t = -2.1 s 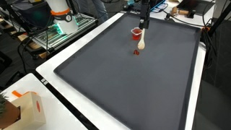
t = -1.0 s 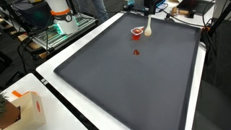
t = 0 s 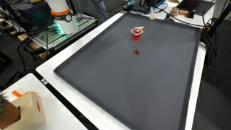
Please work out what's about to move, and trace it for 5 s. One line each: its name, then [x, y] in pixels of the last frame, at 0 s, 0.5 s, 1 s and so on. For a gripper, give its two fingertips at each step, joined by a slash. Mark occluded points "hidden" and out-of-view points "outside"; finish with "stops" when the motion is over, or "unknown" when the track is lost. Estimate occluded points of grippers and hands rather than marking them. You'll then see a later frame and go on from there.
cream plastic spoon: [152, 13] [149, 14] [146, 16] [146, 17] [146, 17] [146, 17] [146, 18] [144, 18] [143, 18] [141, 19] [140, 19]
gripper: [147, 10]/[149, 6] [143, 12]/[145, 8] [139, 16]/[141, 12] [140, 15]/[142, 11] [139, 16]/[141, 12] [139, 17]/[141, 13] [140, 17]/[142, 13] [140, 16]/[142, 12] [138, 12]/[141, 9] [136, 11]/[138, 8] [135, 11]/[137, 8]

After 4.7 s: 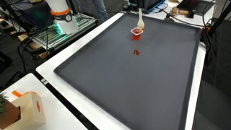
cream plastic spoon: [140, 19] [139, 19] [139, 19] [140, 18] [138, 22] [136, 26] [136, 27] [135, 29] [135, 30] stops
gripper: [135, 11]/[138, 8] [135, 10]/[137, 8] [134, 11]/[137, 8] [135, 10]/[137, 8] [132, 17]/[135, 14] [131, 20]/[134, 18] [130, 21]/[133, 19] [130, 23]/[133, 21] [131, 24]/[134, 22] [131, 24]/[134, 23] [131, 26]/[134, 24]

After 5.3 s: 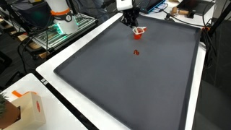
cream plastic spoon: [136, 31] [136, 31] [136, 31] [136, 31] [137, 31] [137, 31] [138, 30] [138, 30] [138, 30] [139, 30] [140, 28]
clear cup of red jelly: [138, 33] [139, 33] [139, 32] [139, 32] [139, 32] [140, 31] [140, 31] [141, 31] stops
red jelly chunk: [139, 31] [140, 31] [140, 31] [140, 30] [141, 30] [141, 30] [141, 29] [142, 29] [142, 29] [143, 28] [143, 27]

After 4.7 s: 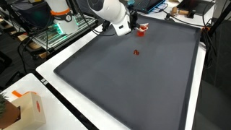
cream plastic spoon: [140, 29] [140, 28] [140, 27] [140, 27] [140, 26] [140, 26] [140, 26] [140, 25] [142, 19] [144, 13] [145, 7]
red jelly chunk: [143, 28] [143, 26] [143, 26] [143, 26] [143, 25] [143, 25] [143, 24] [143, 23] [145, 17] [147, 11] [149, 5]
gripper: [134, 29]/[135, 26] [133, 28]/[135, 24] [133, 28]/[134, 25] [133, 28]/[134, 24] [133, 27]/[134, 24] [132, 27]/[134, 24] [132, 27]/[134, 24] [132, 26]/[134, 23] [134, 23]/[136, 20] [135, 18]/[137, 14] [136, 11]/[137, 6]

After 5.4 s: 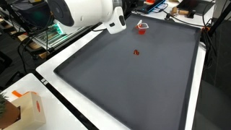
cream plastic spoon: [147, 3] [142, 2] [136, 9] [130, 19] [126, 26] [129, 25] [134, 21] [139, 18] [139, 18] [138, 19] [139, 21]
red jelly chunk: [150, 1] [146, 1] [140, 8] [136, 26] [136, 38] [137, 41] stops
gripper: [135, 6]/[137, 1] [130, 5]/outside [124, 7]/[127, 2] [120, 16]/[123, 12] [117, 23]/[120, 20] [123, 21]/[126, 18] [130, 12]/[134, 10] [137, 7]/[140, 5] [137, 7]/[140, 6] [137, 6]/[140, 7] [139, 9]/[142, 10]

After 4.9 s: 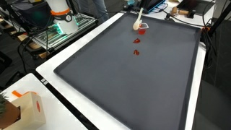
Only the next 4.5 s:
cream plastic spoon: [138, 20] [141, 24] [142, 26] [143, 29] [143, 31] [148, 30] [150, 27] [152, 22] [149, 16] [149, 16]
gripper: [139, 7]/[141, 9] [141, 13]/[144, 15] [142, 17]/[144, 20] [142, 20]/[144, 23] [144, 20]/[146, 23] [148, 19]/[150, 21] [152, 13]/[154, 15] [151, 8]/[154, 9] [148, 3]/[150, 3] [148, 3]/[150, 2]

